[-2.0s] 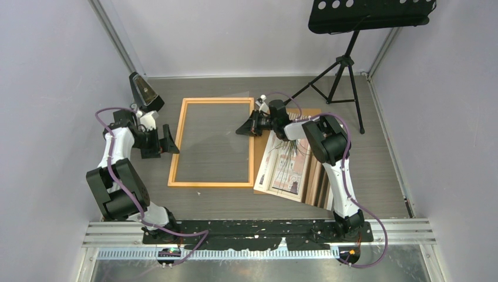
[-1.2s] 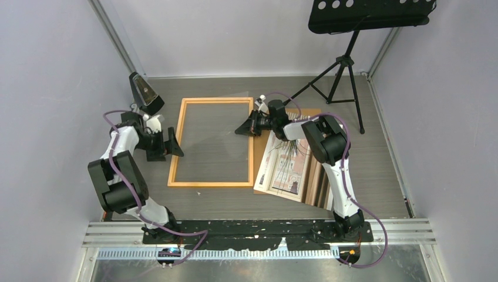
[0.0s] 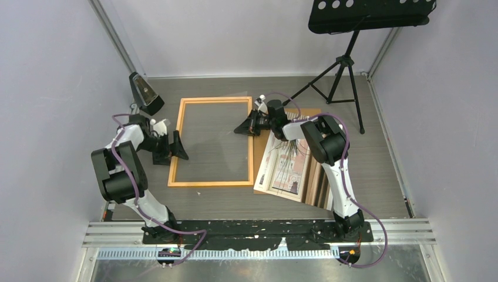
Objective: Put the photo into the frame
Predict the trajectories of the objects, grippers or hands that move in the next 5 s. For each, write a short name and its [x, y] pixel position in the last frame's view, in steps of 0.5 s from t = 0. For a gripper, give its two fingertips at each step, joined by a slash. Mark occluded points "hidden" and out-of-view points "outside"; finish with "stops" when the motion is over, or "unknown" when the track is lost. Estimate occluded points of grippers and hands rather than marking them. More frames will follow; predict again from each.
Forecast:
robot's left gripper: [173, 163]/[188, 158] [174, 164]/[190, 158] [174, 164]/[190, 158] [174, 164]/[190, 158] [175, 164]/[190, 159] [175, 164]/[191, 159] [176, 165]/[192, 160] [176, 164]/[193, 160] [173, 159]/[191, 155] [181, 133]/[200, 132] [211, 134]/[228, 132]

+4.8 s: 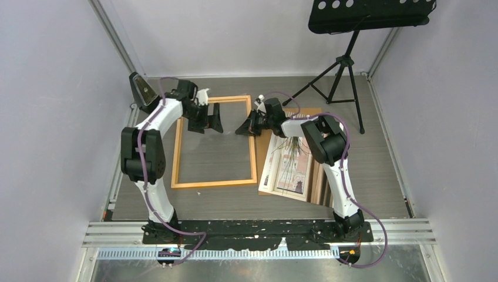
robot's left gripper: [205, 132]/[223, 131] [218, 134]/[235, 132] [222, 135]/[240, 132] stops
robot's right gripper: [236, 133]/[236, 133] [236, 133]/[236, 133] [236, 133]/[236, 133] [236, 133]/[236, 133] [235, 133]/[236, 134] [235, 130]/[239, 133] [238, 130]/[244, 132] [240, 129]/[246, 131] [242, 128]/[248, 130] [243, 128]/[250, 130] [246, 126]/[253, 127]

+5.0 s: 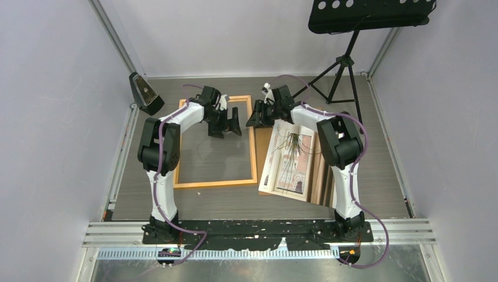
robot's left gripper: [224, 137]/[242, 135] [224, 137]/[241, 135] [219, 136]/[238, 135] [209, 127]/[229, 127] [190, 123]/[210, 122] [160, 134]/[181, 130] [157, 142]/[178, 137] [157, 143]/[178, 138] stops
robot's right gripper: [247, 126]/[254, 127] [247, 118]/[255, 119] [251, 119]/[262, 117] [251, 122]/[263, 117] [250, 113]/[262, 108] [246, 123]/[256, 119] [246, 130]/[254, 126] [248, 135]/[253, 133] [247, 140]/[251, 138] stops

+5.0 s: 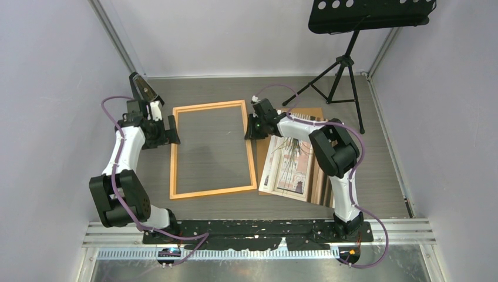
robot's left gripper: [158, 146]/[179, 142] [157, 146]/[179, 141] [160, 143]/[181, 139] [167, 138]/[187, 135] [185, 135]/[204, 137] [213, 131]/[231, 138] [255, 136]/[272, 141] [266, 150]/[284, 152] [269, 152]/[286, 153] stops
robot's right gripper: [246, 138]/[250, 138] [243, 138]/[254, 138] [255, 130]/[272, 124] [302, 130]/[321, 125] [332, 140]/[350, 143] [334, 149]/[349, 155] [336, 149]/[350, 155] [334, 146]/[344, 153] [332, 145]/[341, 152] [331, 147]/[338, 153] [332, 151]/[336, 154]

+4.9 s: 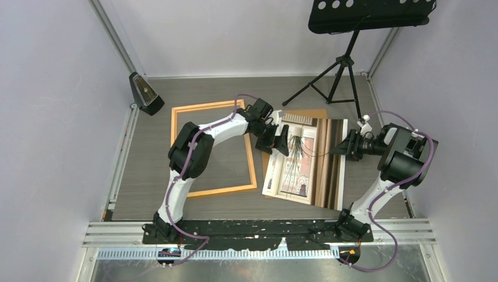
photo print with white back: [307, 159] [307, 157] [307, 156] [311, 145] [304, 134] [295, 135] [294, 136] [300, 141] [295, 136] [285, 129] [279, 131]
robot's left gripper: [273, 154]/[289, 155] [273, 154]/[289, 155] [272, 153]/[288, 155] [265, 136]/[283, 139] [270, 104]/[289, 105] [274, 101]/[294, 96] [260, 96]/[280, 90] [253, 101]/[273, 97] [251, 100]/[271, 99] [264, 88]/[283, 82] [266, 101]/[283, 90]
robot's right gripper: [331, 151]/[336, 155] [336, 149]/[337, 150] [338, 147]/[338, 147] [341, 133]/[342, 133] [319, 119]/[319, 119] [298, 115]/[298, 115] [296, 117]/[297, 117] [314, 127]/[315, 127] [315, 133]/[315, 133] [296, 116]/[297, 116] [282, 112]/[282, 112]

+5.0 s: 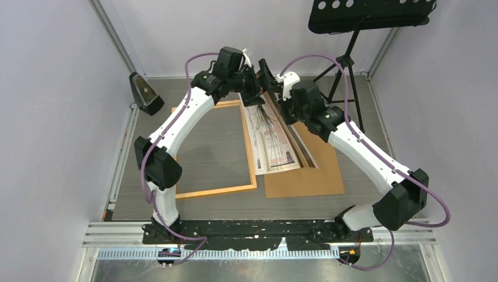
photo print with white back: [279, 131] [277, 131] [274, 131] [272, 132] [272, 134] [272, 132] [264, 128] [238, 128] [210, 142] [208, 148] [202, 146]
robot's left gripper: [266, 101]/[283, 90] [265, 106]/[281, 96] [268, 103]/[275, 99] [270, 102]/[272, 100] [271, 103]/[271, 103] [266, 103]/[266, 103] [252, 99]/[252, 99] [222, 94]/[222, 93] [181, 116]/[181, 116] [172, 126]/[172, 126] [168, 124]/[168, 124]
robot's right gripper: [282, 112]/[282, 112] [278, 114]/[278, 114] [275, 115]/[275, 115] [272, 117]/[274, 116] [265, 122]/[270, 119] [257, 128]/[274, 118] [274, 111]/[293, 102] [282, 110]/[302, 103] [281, 115]/[299, 108] [279, 121]/[297, 113] [278, 122]/[296, 114]

